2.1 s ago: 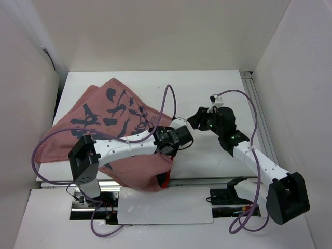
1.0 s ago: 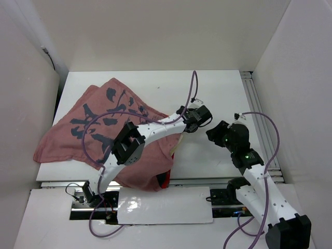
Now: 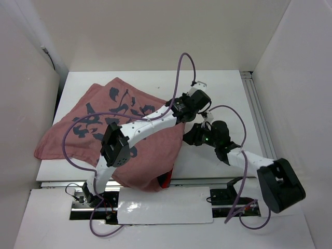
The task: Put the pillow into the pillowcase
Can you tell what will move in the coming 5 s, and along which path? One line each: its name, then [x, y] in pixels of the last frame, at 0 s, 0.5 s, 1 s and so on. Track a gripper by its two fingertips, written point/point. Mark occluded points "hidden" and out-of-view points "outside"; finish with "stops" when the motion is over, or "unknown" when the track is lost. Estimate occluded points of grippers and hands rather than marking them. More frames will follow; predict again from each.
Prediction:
pink and red printed pillowcase: [120, 133] [121, 132] [122, 131] [122, 122] [119, 100] [128, 107] [129, 108] [128, 108] [123, 103] [127, 103] [128, 104]
pale yellow pillow: hidden [156, 139] [156, 139] hidden hidden [147, 112] hidden hidden hidden hidden hidden
robot's left gripper: [186, 109]/[186, 109] [187, 108]/[187, 108] [189, 107]/[189, 107] [190, 105]/[190, 105] [188, 100]/[188, 100] [186, 85]/[203, 91] [165, 95]/[182, 100] [133, 120]/[152, 121] [124, 127]/[143, 125] [105, 126]/[122, 119] [118, 113]/[123, 111]
robot's right gripper: [180, 137]/[184, 136] [185, 139]/[187, 138] [178, 150]/[180, 149] [168, 127]/[169, 127] [155, 104]/[159, 104] [171, 115]/[180, 116] [187, 130]/[200, 134] [174, 127]/[178, 128] [167, 94]/[167, 94] [216, 86]/[220, 88] [184, 106]/[197, 107]

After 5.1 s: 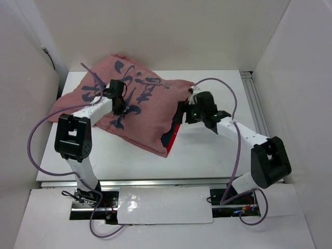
pink and red printed pillowcase: [129, 104] [150, 109] [150, 108] [150, 108] [150, 108] [150, 108] [150, 100] [157, 105] [165, 127] [162, 131] [164, 126]
robot's left gripper: [124, 113]/[124, 113] [159, 121]/[166, 119] [98, 135]/[112, 123] [88, 166]/[97, 150] [91, 150]/[92, 149] [92, 147]/[92, 147] [86, 133]/[86, 133] [25, 72]/[25, 72] [43, 77]/[43, 77] [91, 85]/[96, 81] [85, 82]/[98, 72]
robot's right gripper: [173, 118]/[186, 117] [179, 118]/[193, 118] [207, 107]/[223, 113] [208, 122]/[223, 129] [206, 129]/[220, 135] [202, 128]/[217, 133] [214, 109]/[214, 109] [255, 42]/[255, 42] [256, 54]/[256, 54] [210, 83]/[221, 86] [218, 68]/[235, 73]

